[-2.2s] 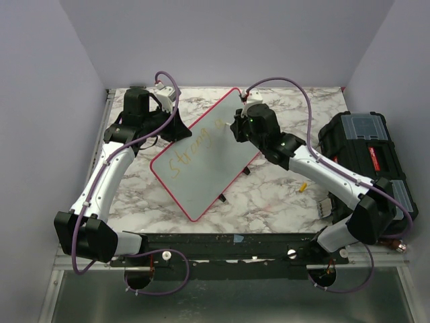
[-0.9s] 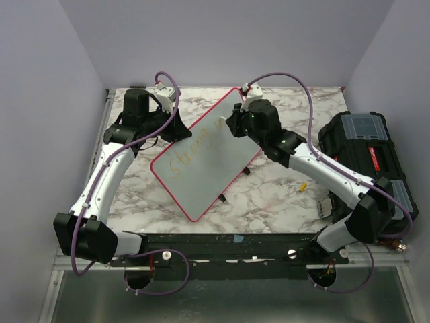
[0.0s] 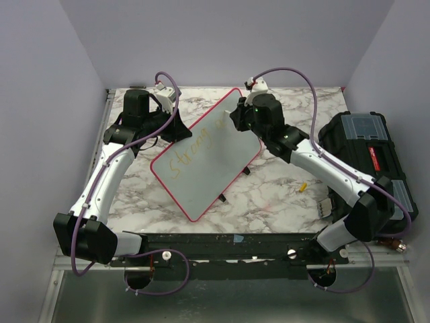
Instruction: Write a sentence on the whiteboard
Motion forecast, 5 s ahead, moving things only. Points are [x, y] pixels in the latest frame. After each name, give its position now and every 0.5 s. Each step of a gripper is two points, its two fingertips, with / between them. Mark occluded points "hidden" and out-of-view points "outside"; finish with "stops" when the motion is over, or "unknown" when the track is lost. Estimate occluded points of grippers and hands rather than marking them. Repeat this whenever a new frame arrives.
white marker: [234, 114] [234, 111] [228, 112] [230, 116] [234, 125] [234, 115] [238, 106] [250, 119] [242, 142] [231, 168] [218, 190]
robot's right gripper: [233, 114]/[234, 114] [234, 110]/[235, 110] [228, 110]/[229, 110] [229, 116]/[230, 116] [231, 125]/[233, 125] [234, 124]/[235, 124] [238, 104]/[239, 104] [250, 121]/[251, 121] [243, 139]/[244, 139] [227, 168]/[228, 168] [216, 191]/[217, 190]

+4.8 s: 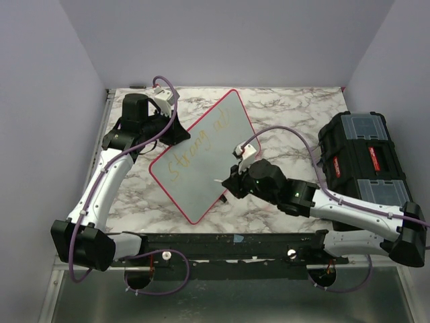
white marker: [224, 183] [208, 201] [194, 206] [185, 197] [185, 199] [186, 202] [187, 204] [186, 200] [188, 200] [189, 202] [194, 199]
robot's right gripper: [224, 182]/[225, 181] [204, 201]/[205, 200] [192, 203]/[193, 202] [183, 195]/[184, 194] [184, 197]/[185, 196] [186, 202]/[187, 201] [185, 202]/[186, 201] [185, 197]/[186, 196] [186, 195]/[187, 195] [188, 199]/[189, 198] [193, 199]/[194, 198]

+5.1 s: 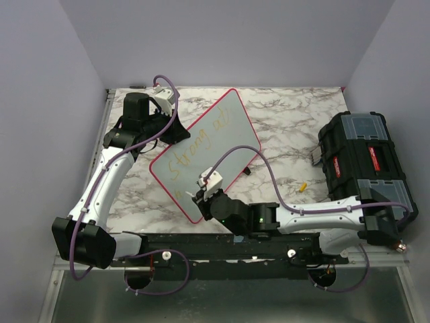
white marker: [195, 198] [193, 199] [193, 196] [192, 195] [191, 190] [189, 192] [194, 198] [201, 187] [202, 182] [199, 184] [197, 186]
robot's right gripper: [194, 197]/[195, 196] [192, 197]/[193, 196] [192, 194]/[193, 193] [192, 192]/[193, 191] [190, 186]/[192, 185] [188, 189]/[189, 188] [193, 196]/[194, 196] [202, 187]/[203, 186] [200, 179]/[202, 179] [198, 183]/[199, 182] [195, 186]/[196, 185]

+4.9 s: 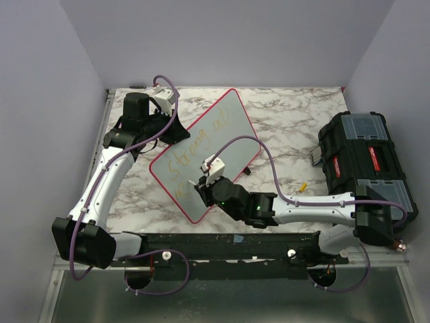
white marker: [197, 186] [196, 190] [196, 192] [198, 191] [198, 188] [196, 186] [199, 189] [204, 187] [209, 181] [212, 177] [216, 176]
robot's right gripper: [196, 185]/[197, 184] [195, 190]/[196, 189] [196, 190]/[197, 189] [198, 189]/[199, 188] [197, 185]/[198, 184] [195, 183]/[196, 182] [200, 188]/[201, 187] [203, 186]/[204, 185] [208, 178]/[210, 177] [211, 175]/[212, 174] [216, 177]/[217, 176]

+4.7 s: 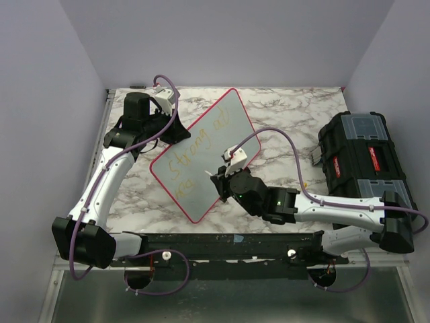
white marker: [213, 177] [218, 176] [218, 174] [212, 177] [205, 180] [203, 181] [206, 186] [206, 187] [206, 186] [203, 184] [204, 180]
robot's right gripper: [213, 176]/[214, 175] [217, 178]/[219, 177] [217, 172]/[219, 172] [209, 178]/[210, 177] [203, 180]/[204, 179] [202, 179]/[203, 178] [205, 184]/[206, 183] [206, 185]/[207, 185] [205, 184]/[206, 184] [203, 182]/[204, 181] [203, 177]/[204, 176]

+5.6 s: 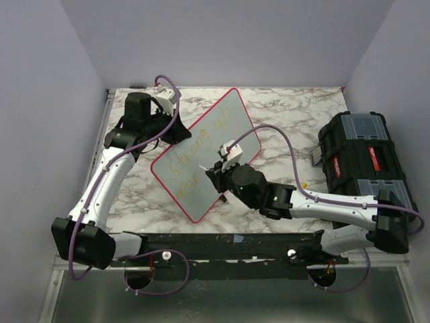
white marker: [208, 172] [210, 175] [210, 174] [210, 172] [212, 171] [214, 169] [211, 168] [208, 167] [210, 173] [215, 180] [218, 171]
robot's right gripper: [208, 170]/[209, 170] [209, 174]/[210, 174] [208, 176]/[209, 175] [209, 171]/[210, 171] [211, 169]/[212, 168] [214, 168]/[215, 167] [210, 167]/[211, 167] [206, 165]/[207, 165] [209, 172]/[210, 171] [214, 179]/[215, 179] [217, 169]/[218, 168]

